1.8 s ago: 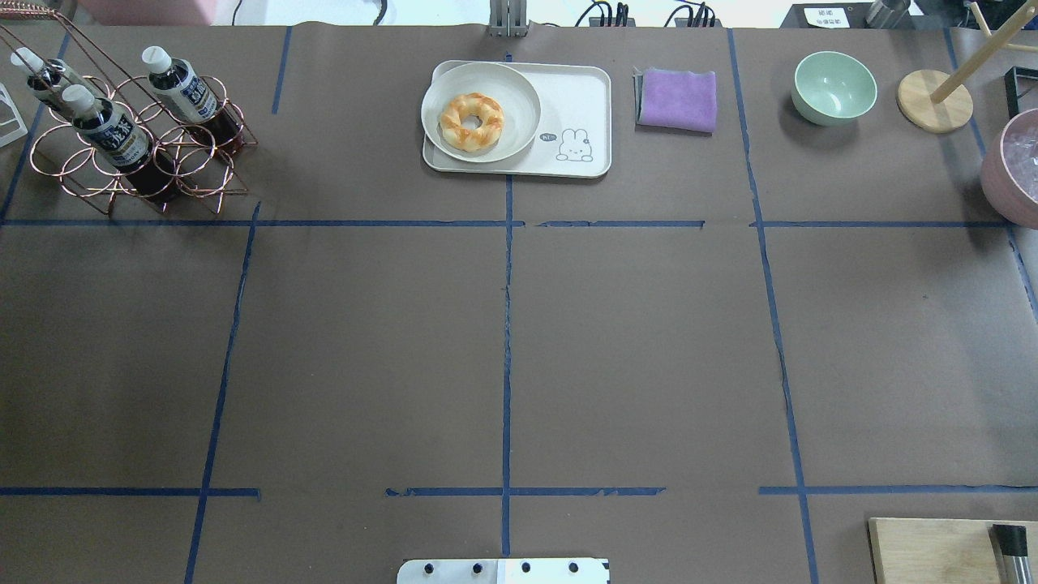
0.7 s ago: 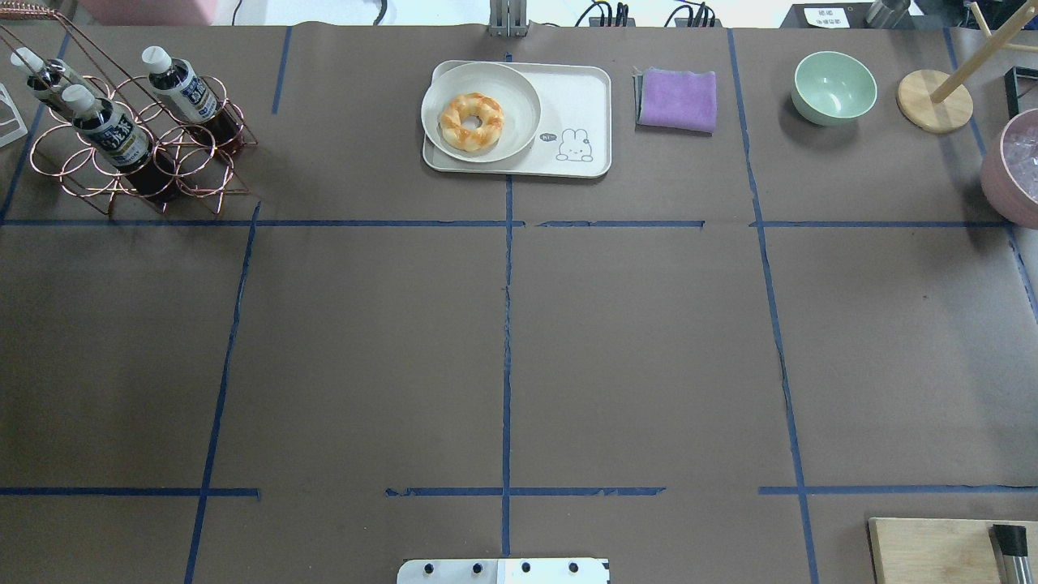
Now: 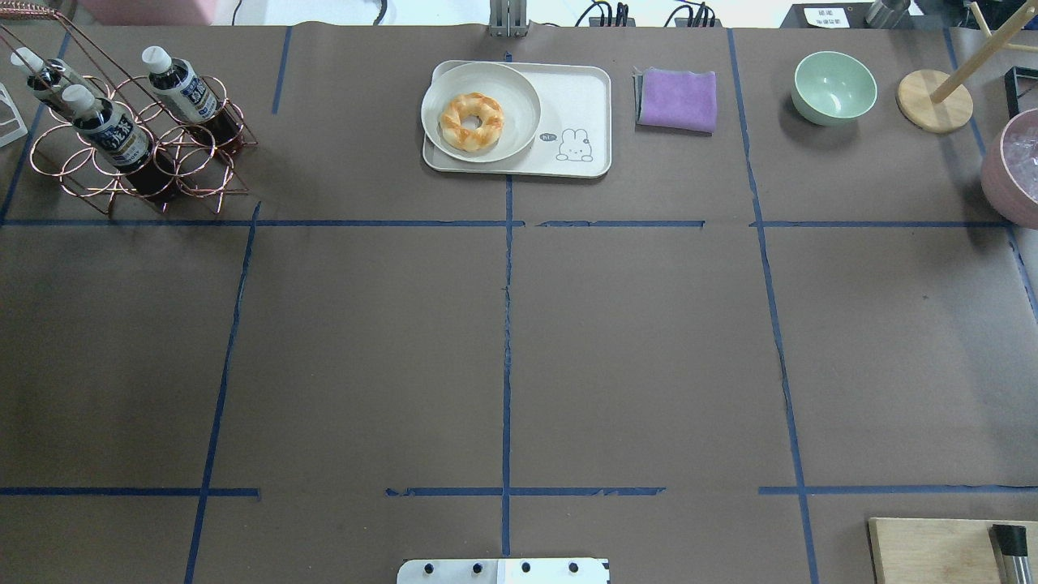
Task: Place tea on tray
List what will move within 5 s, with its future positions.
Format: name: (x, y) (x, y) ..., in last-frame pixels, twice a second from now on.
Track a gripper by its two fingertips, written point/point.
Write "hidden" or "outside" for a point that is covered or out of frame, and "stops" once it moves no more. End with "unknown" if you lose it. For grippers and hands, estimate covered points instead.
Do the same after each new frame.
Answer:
robot's left gripper: outside outside outside outside outside/(42, 101) outside/(66, 70) (50, 93)/(116, 91) (62, 106)/(128, 106) (60, 105)/(125, 109) stops

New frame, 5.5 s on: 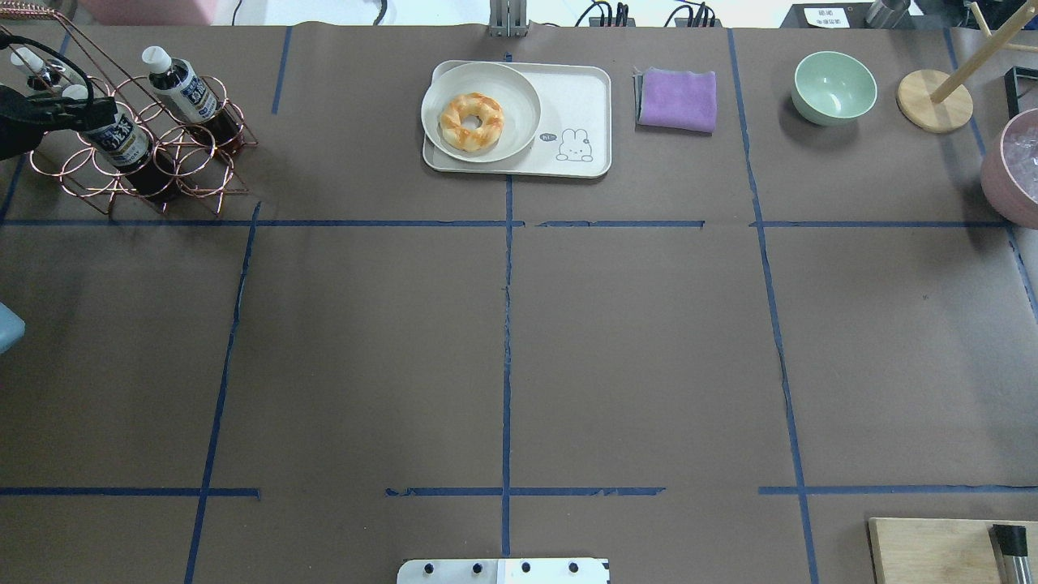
dark tea bottle with white cap: (123, 148) (123, 148) (123, 148) (123, 148) (123, 147) (119, 140) (114, 133) (106, 127) (91, 119) (73, 106) (59, 96)
robot's left gripper: (54, 102)/(115, 106) (58, 99)/(105, 101) (60, 93)/(104, 94) (60, 92)/(104, 93) (73, 88)/(96, 89) (67, 73)/(91, 74) (62, 64)/(86, 65) (53, 60)/(77, 61) (34, 52)/(58, 52) (7, 36)/(31, 36) outside

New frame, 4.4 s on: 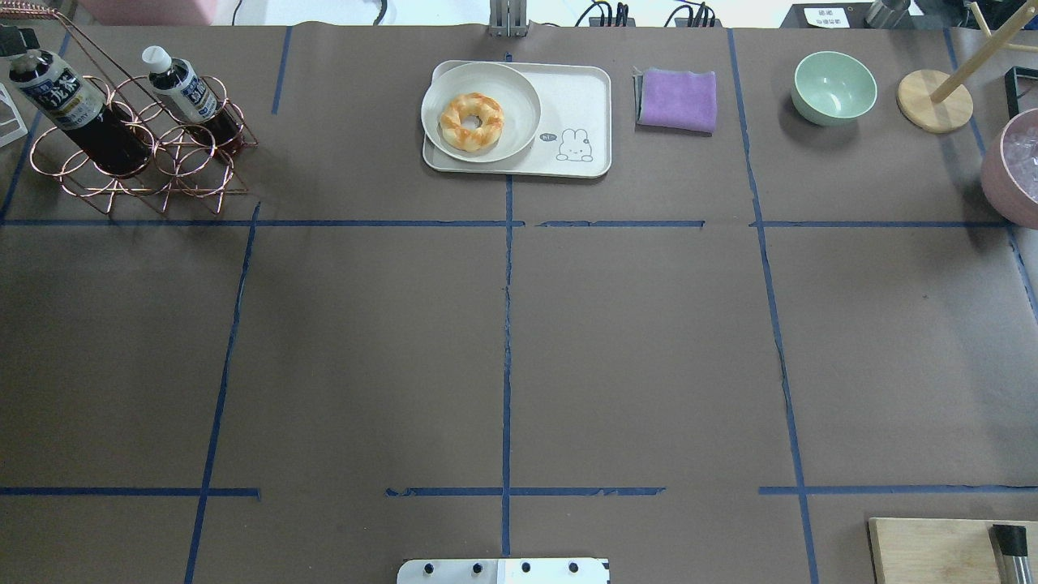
dark tea bottle with white cap: (76, 109) (62, 98) (70, 94) (164, 124) (313, 173) (402, 203) hidden hidden hidden (504, 256) (504, 256)
robot's left gripper: (12, 40)/(35, 39) outside/(7, 20) outside (93, 41)/(118, 44) (272, 106)/(301, 109) (429, 153)/(456, 152) (481, 189)/(507, 187) (483, 204)/(508, 203) (480, 205)/(512, 204) (447, 197)/(525, 196) (350, 218)/(425, 223)

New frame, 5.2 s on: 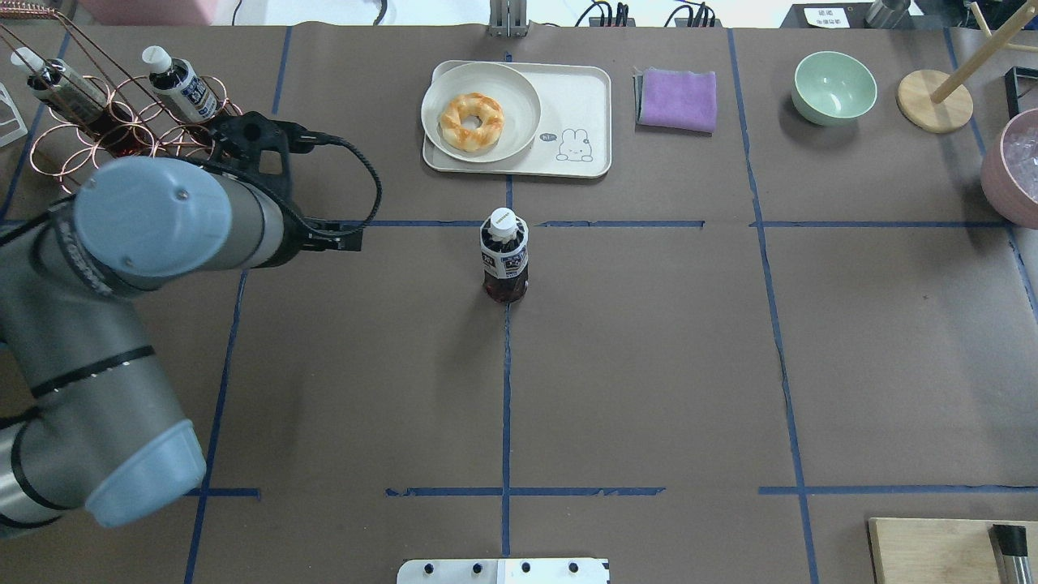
robot's left gripper: (272, 230)/(345, 238) (26, 217)/(103, 238) outside outside stops
robot's right gripper: outside outside outside (951, 188)/(1012, 185) (754, 183)/(825, 189) (590, 203)/(669, 209) (488, 197)/(568, 197) (465, 195)/(541, 192) (464, 208)/(531, 204) (472, 218)/(529, 214) (476, 223)/(527, 220)

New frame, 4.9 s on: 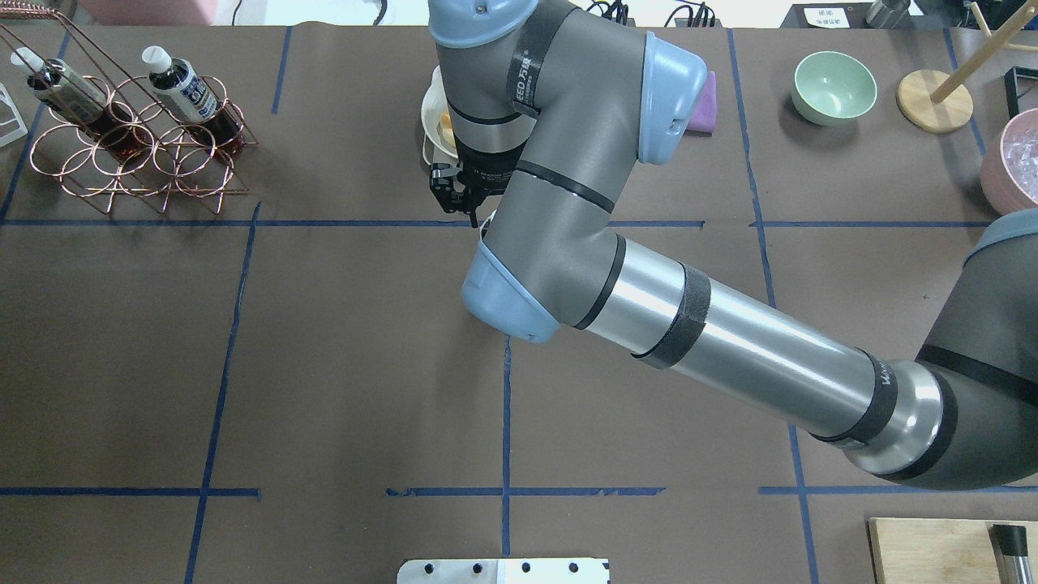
dark tea bottle with white cap: (504, 256) (504, 256) (503, 245) (531, 175) (571, 112) (591, 93) (587, 101) (583, 110) stops
robot's right gripper: (475, 222)/(527, 218) (480, 228)/(523, 225) (485, 220)/(510, 219) (514, 146)/(540, 145) (568, 57)/(592, 57) (588, 51)/(611, 51) (583, 60)/(605, 60) (575, 70)/(598, 70) (554, 54)/(613, 54) (622, 20)/(691, 18) (869, 88)/(934, 70)

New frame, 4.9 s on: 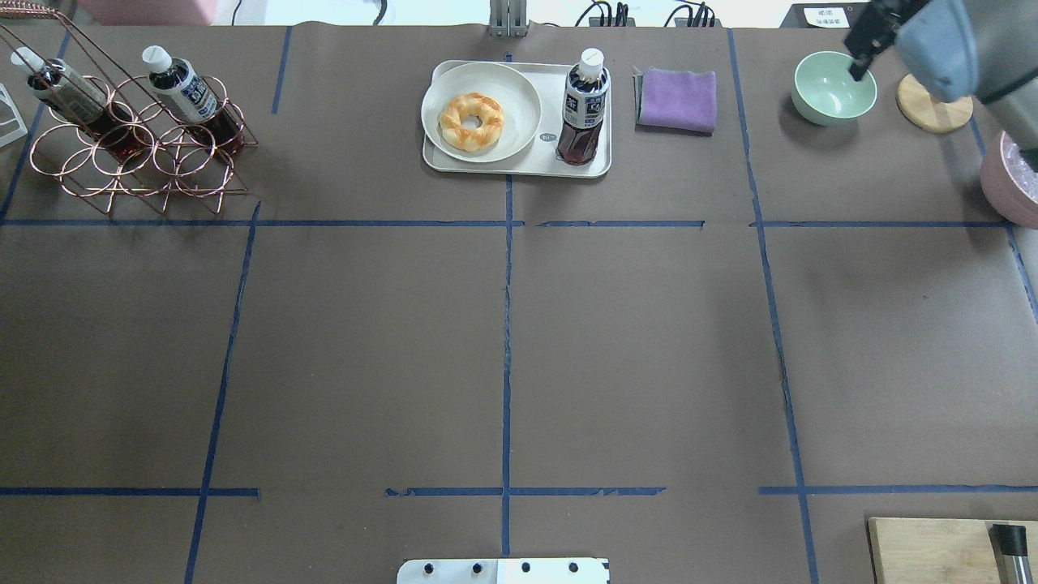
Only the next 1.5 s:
robot's right gripper: (842, 78)/(907, 61) outside outside outside

